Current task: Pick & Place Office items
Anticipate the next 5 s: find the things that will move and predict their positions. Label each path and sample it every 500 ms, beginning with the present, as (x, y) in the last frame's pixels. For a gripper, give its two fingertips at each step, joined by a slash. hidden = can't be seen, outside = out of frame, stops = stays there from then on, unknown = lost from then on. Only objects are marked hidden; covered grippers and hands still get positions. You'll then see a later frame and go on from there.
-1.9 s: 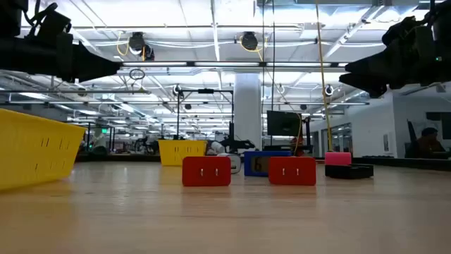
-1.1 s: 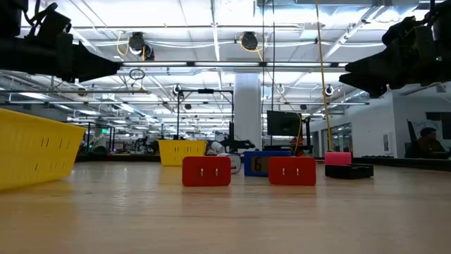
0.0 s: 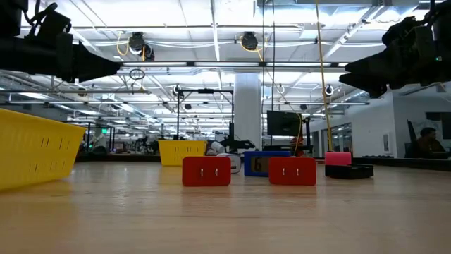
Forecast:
small white object: hidden hidden hidden hidden hidden hidden hidden hidden hidden (295, 86) (273, 82)
robot's left gripper: (117, 71)/(120, 67) (117, 71)/(120, 67) (117, 71)/(120, 67) (117, 71)/(120, 67) (117, 71)/(120, 67) (117, 71)/(120, 67) (117, 71)/(120, 67) (117, 71)/(120, 67) (117, 71)/(120, 68) (117, 71)/(120, 67) (120, 64)/(119, 45)
robot's right gripper: (349, 81)/(343, 89) (349, 81)/(343, 89) (348, 74)/(342, 85) (343, 68)/(340, 81) (335, 116)/(337, 122) (330, 144)/(332, 144) (335, 155)/(332, 153) (333, 154)/(331, 152) (308, 110)/(308, 113) (291, 73)/(289, 79) (282, 60)/(279, 66)

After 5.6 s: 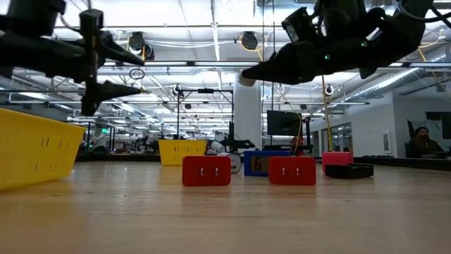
small white object: (247, 78) (242, 69) (242, 64) (242, 63) (241, 64) (235, 56) (217, 78) (199, 99) (181, 121) (189, 131) hidden
robot's left gripper: (144, 91)/(148, 63) (216, 67)/(225, 28) (244, 80)/(258, 42) (250, 72)/(260, 44) (250, 70)/(258, 52) (242, 58)/(247, 46) (201, 57)/(207, 52) (185, 96)/(192, 92) (188, 122)/(195, 119) (192, 129)/(200, 127) (192, 116)/(202, 112)
robot's right gripper: (247, 72)/(246, 72) (243, 64)/(242, 63) (243, 59)/(242, 57) (243, 60)/(242, 58) (243, 63)/(242, 60) (249, 59)/(249, 60) (279, 61)/(278, 66) (281, 61)/(281, 66) (281, 64)/(282, 69) (281, 64)/(282, 69) (283, 68)/(284, 74)

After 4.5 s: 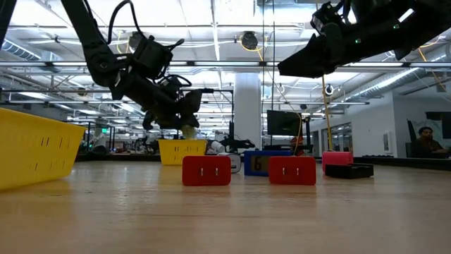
pink rounded box: (337, 163) (337, 163) (337, 163) (337, 163) (337, 163) (335, 163) (319, 156) (283, 124) (259, 71) (259, 29) (261, 9)
robot's left gripper: (192, 129)/(200, 127) (192, 116)/(202, 112) (190, 81)/(201, 73) (191, 81)/(202, 72) (191, 82)/(202, 72) (191, 82)/(202, 72) (194, 80)/(204, 68) (202, 75)/(210, 62) (210, 58)/(214, 42) (221, 30)/(217, 7) (240, 26)/(243, 5)
robot's right gripper: (281, 64)/(282, 69) (283, 68)/(284, 74) (325, 115)/(326, 120) (339, 157)/(339, 154) (340, 159)/(338, 157) (338, 159)/(336, 156) (316, 151)/(316, 148) (279, 116)/(279, 118) (258, 57)/(256, 64) (263, 7)/(257, 18) (263, 5)/(258, 16)

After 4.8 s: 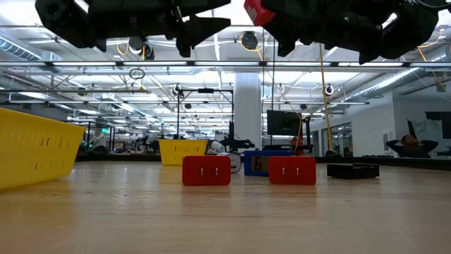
pink rounded box: (259, 10) (263, 7) (266, 1) (264, 6) (263, 11) (261, 16) (258, 6) (258, 8) (259, 5) stops
robot's left gripper: (231, 22)/outside (259, 16)/outside (262, 8)/outside (258, 1)/outside (255, 20)/(260, 6) (252, 21)/(257, 19) (250, 8)/(257, 8) outside outside outside/(257, 3) (255, 4)/(266, 11)
robot's right gripper: (263, 5)/(257, 16) (265, 1)/(258, 12) (266, 0)/(259, 11) (261, 11)/(256, 22) (265, 5)/(258, 18) (265, 14)/(258, 28) (260, 2)/(256, 17) stops

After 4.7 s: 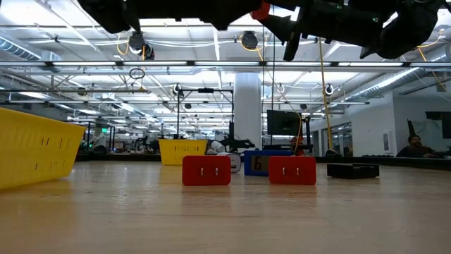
pink rounded box: (259, 5) (253, 3) (247, 1) (233, 12) (195, 64) (180, 108) (187, 126) hidden hidden hidden hidden
robot's left gripper: outside/(262, 5) (255, 7)/(264, 13) (251, 8)/(259, 14) (232, 11)/(238, 14) (189, 77)/(196, 76) (175, 118)/(183, 115) (181, 133)/(191, 131) (181, 132)/(193, 129) (192, 88)/(200, 77) (191, 80)/(198, 68) (190, 83)/(197, 71)
robot's right gripper: (260, 1)/(258, 16) (259, 2)/(257, 17) (257, 8)/(256, 25) (264, 30)/(264, 44) (295, 38)/(292, 49) (297, 42)/(294, 52) (296, 45)/(293, 55) (296, 44)/(293, 54) (291, 58)/(289, 69) (297, 148)/(295, 148) (288, 147)/(288, 147)

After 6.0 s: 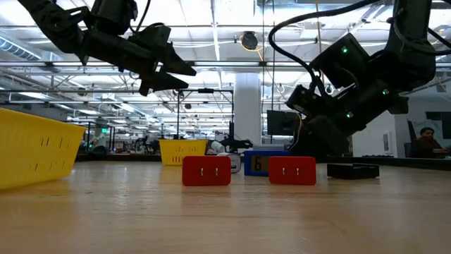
white plug adapter: (268, 158) (268, 158) (268, 158) (268, 158) (269, 145) (271, 114) (285, 71) (299, 54) (299, 52) (293, 45) (288, 40)
robot's left gripper: (189, 86)/(197, 75) (189, 87)/(197, 74) (189, 87)/(197, 74) (189, 87)/(197, 74) (189, 87)/(197, 74) (189, 87)/(197, 74) (189, 87)/(197, 74) (191, 85)/(198, 69) (203, 43)/(198, 25) (231, 49)/(231, 32) (271, 58)/(275, 40)
robot's right gripper: (278, 165)/(279, 162) (272, 156)/(277, 154) (273, 156)/(277, 155) (272, 154)/(275, 155) (273, 154)/(275, 154) (271, 121)/(272, 124) (289, 52)/(288, 57) (306, 52)/(305, 58) (299, 36)/(295, 44) (287, 35)/(283, 44) (291, 33)/(285, 42)

